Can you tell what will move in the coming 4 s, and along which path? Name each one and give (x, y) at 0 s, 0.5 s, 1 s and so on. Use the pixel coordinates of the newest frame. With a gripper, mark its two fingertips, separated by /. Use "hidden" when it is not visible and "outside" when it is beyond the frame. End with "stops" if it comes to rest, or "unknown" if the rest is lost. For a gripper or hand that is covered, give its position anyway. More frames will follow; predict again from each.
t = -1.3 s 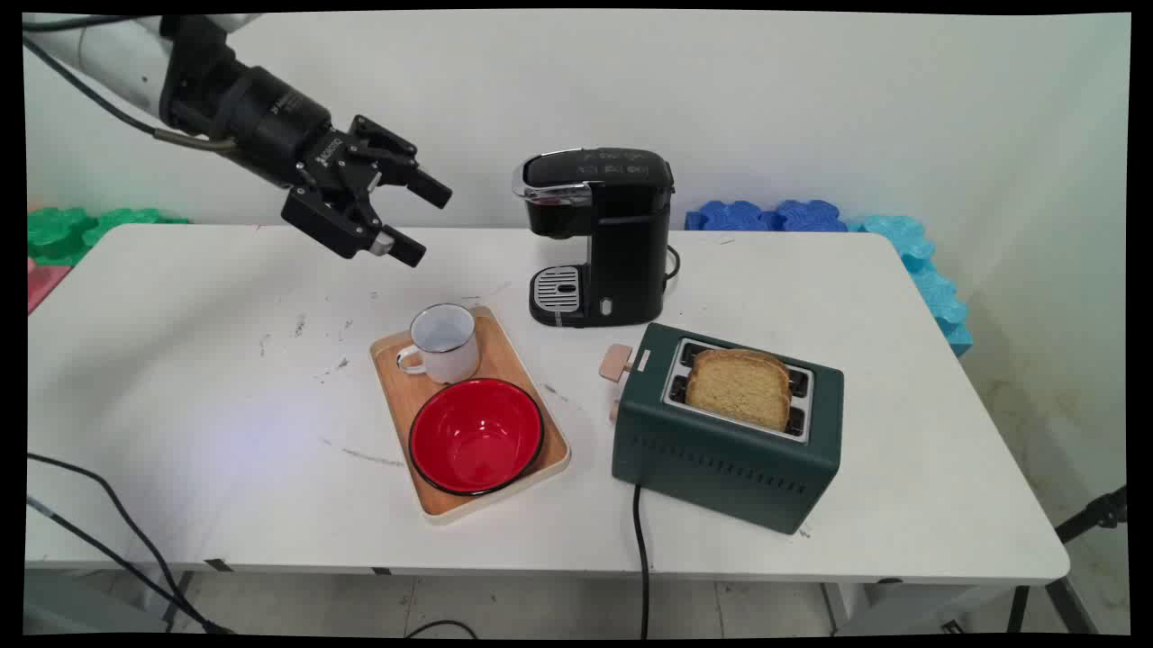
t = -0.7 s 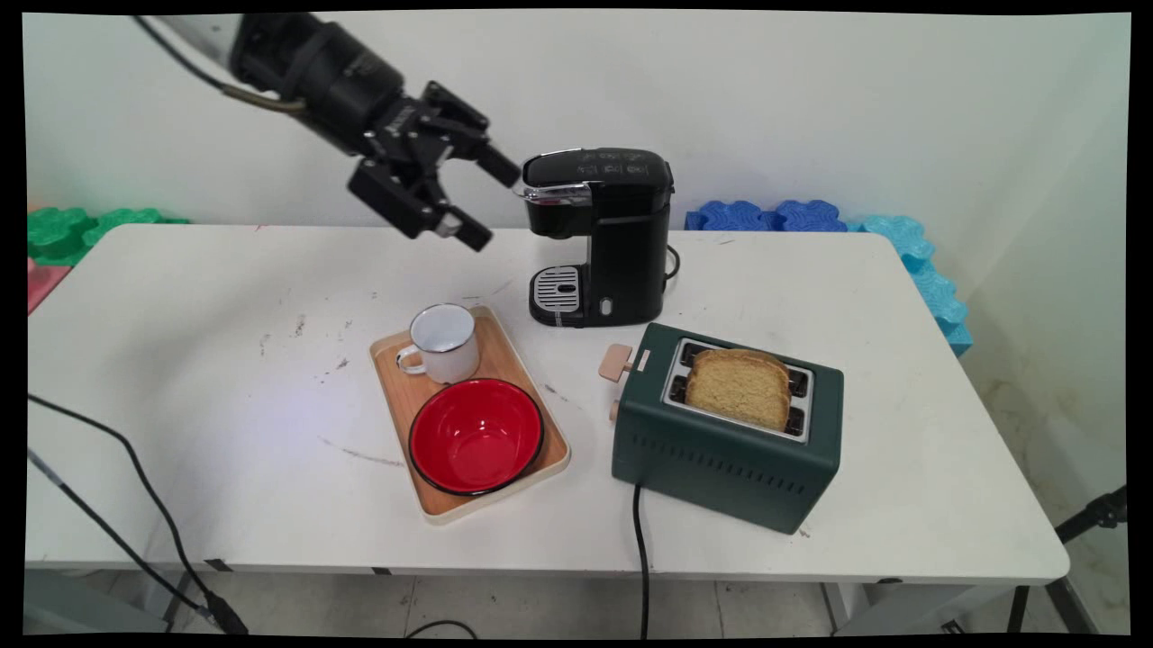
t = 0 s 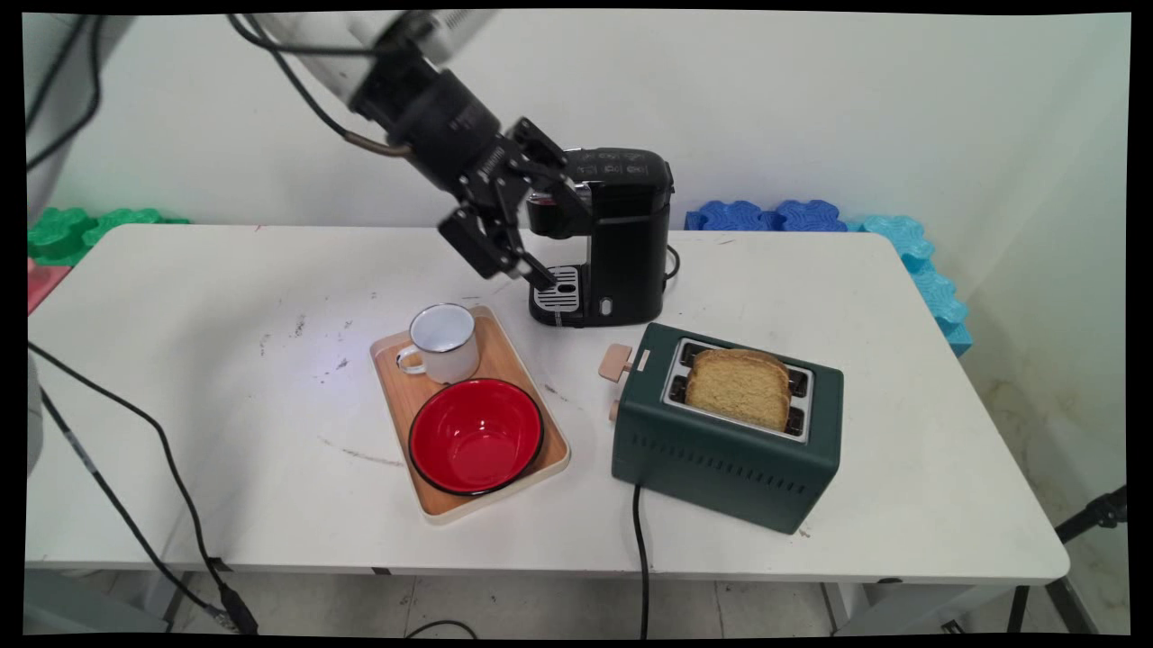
beige toaster lever: (614, 362) (614, 362) (614, 362) (614, 362) (613, 365) (612, 372) (612, 379) (612, 386) (612, 389)
black robot gripper: (587, 221)/(548, 284) (592, 265)/(565, 307) (597, 309)/(581, 329) (605, 343)/(598, 348) (620, 353)/(613, 359) (628, 360)/(621, 366) (625, 366)/(618, 371) (621, 372)/(614, 377) (618, 376)/(611, 382)

